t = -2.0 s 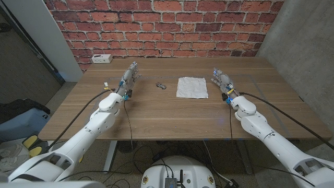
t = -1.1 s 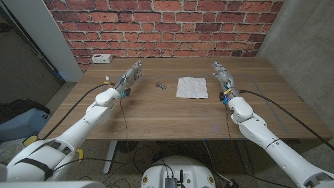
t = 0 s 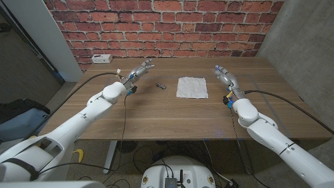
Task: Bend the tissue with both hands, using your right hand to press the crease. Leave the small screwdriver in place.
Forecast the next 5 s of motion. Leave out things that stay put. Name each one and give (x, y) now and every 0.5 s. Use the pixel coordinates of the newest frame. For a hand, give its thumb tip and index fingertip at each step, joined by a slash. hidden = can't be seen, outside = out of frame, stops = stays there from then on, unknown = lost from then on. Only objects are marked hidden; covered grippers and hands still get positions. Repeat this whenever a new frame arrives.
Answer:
left robot hand: (154, 66)/(152, 60) (158, 67)/(155, 59) (161, 68)/(157, 60) (163, 71)/(160, 62) (166, 74)/(163, 64) (168, 77)/(166, 68) (170, 80)/(169, 71) (172, 83)/(171, 74) (174, 85)/(173, 77) (174, 87)/(174, 80) (174, 90)/(174, 82)
right robot hand: (214, 72)/(217, 66) (211, 72)/(214, 68) (209, 75)/(212, 69) (206, 77)/(209, 71) (204, 79)/(208, 73) (201, 81)/(206, 76) (200, 84)/(205, 79) (200, 86)/(205, 81) (200, 88)/(204, 84) (199, 90)/(203, 86) (199, 92)/(203, 88)

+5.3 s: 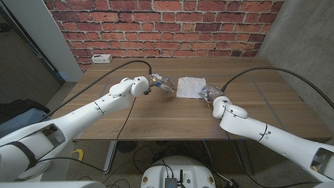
left robot hand: (173, 91)/(174, 84) (173, 93)/(174, 87) (174, 95)/(176, 88) (175, 96)/(178, 90) (176, 97)/(179, 92) (178, 97)/(180, 92) (180, 96)/(180, 91) (180, 94)/(181, 85) (181, 92)/(183, 81) (183, 95)/(184, 83) (183, 96)/(185, 85)

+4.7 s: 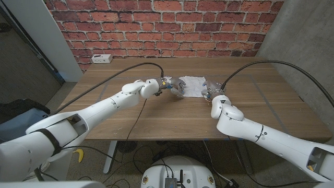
left robot hand: (183, 97)/(185, 85) (183, 96)/(185, 86) (182, 95)/(185, 86) (181, 93)/(185, 86) (180, 93)/(184, 85) (178, 93)/(183, 86) (177, 93)/(182, 86) (177, 92)/(181, 85) (178, 93)/(180, 83) (179, 95)/(180, 82) (180, 96)/(182, 82)
right robot hand: (201, 92)/(203, 85) (202, 93)/(203, 85) (203, 94)/(204, 86) (203, 95)/(204, 87) (200, 96)/(201, 87) (198, 96)/(198, 88) (197, 98)/(196, 94) (198, 97)/(197, 94) (199, 95)/(198, 92) (200, 93)/(200, 89) (201, 90)/(200, 86)

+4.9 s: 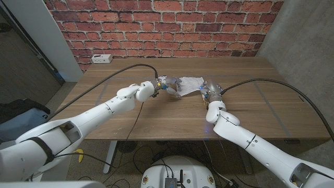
left robot hand: (180, 97)/(182, 82) (180, 94)/(184, 82) (179, 90)/(182, 81) (178, 89)/(181, 81) (178, 88)/(182, 83) (179, 88)/(182, 82) (177, 86)/(180, 81) (176, 83)/(178, 80) (176, 81)/(178, 79) (178, 80)/(181, 77) (180, 81)/(182, 78)
right robot hand: (201, 91)/(200, 87) (200, 88)/(199, 85) (202, 87)/(200, 84) (203, 88)/(202, 86) (205, 91)/(205, 88) (206, 90)/(205, 87) (205, 86)/(203, 84) (204, 84)/(202, 82) stops

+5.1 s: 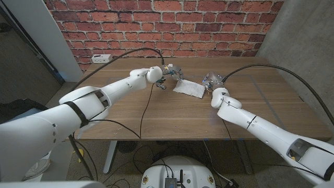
left robot hand: (181, 81)/(183, 78) (182, 83)/(185, 78) (183, 85)/(188, 75) (187, 79)/(188, 73) (186, 80)/(185, 76) (183, 83)/(182, 79) (182, 86)/(183, 84) (181, 88)/(185, 88) stops
right robot hand: (205, 83)/(203, 81) (204, 84)/(203, 80) (203, 84)/(204, 77) (202, 81)/(204, 75) (200, 85)/(200, 79) (196, 92)/(198, 85) (195, 96)/(198, 88) (198, 97)/(198, 92) (197, 95)/(196, 92) (193, 91)/(192, 87) (189, 87)/(187, 83)

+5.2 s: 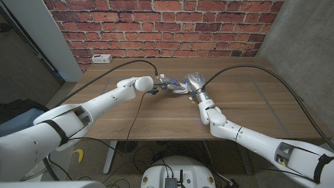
white tissue: (182, 88) (181, 88) (181, 88) (181, 88) (180, 88) (178, 88) (178, 88) (178, 88) (183, 91) (189, 93) (190, 93)
left robot hand: (181, 89)/(185, 89) (181, 88)/(184, 89) (181, 88)/(184, 90) (181, 89)/(185, 91) (178, 86)/(179, 87) (172, 76)/(169, 74) (161, 62)/(157, 61) (146, 58)/(140, 57) (143, 60)/(137, 58) (142, 63)/(138, 60) (141, 63)/(138, 61)
right robot hand: (187, 86)/(185, 81) (184, 86)/(181, 82) (182, 86)/(179, 82) (182, 86)/(179, 82) (182, 86)/(179, 82) (183, 85)/(180, 81) (180, 83)/(177, 79) (175, 82)/(171, 79) (169, 84)/(164, 82) (163, 87)/(158, 85) (163, 88)/(158, 84)

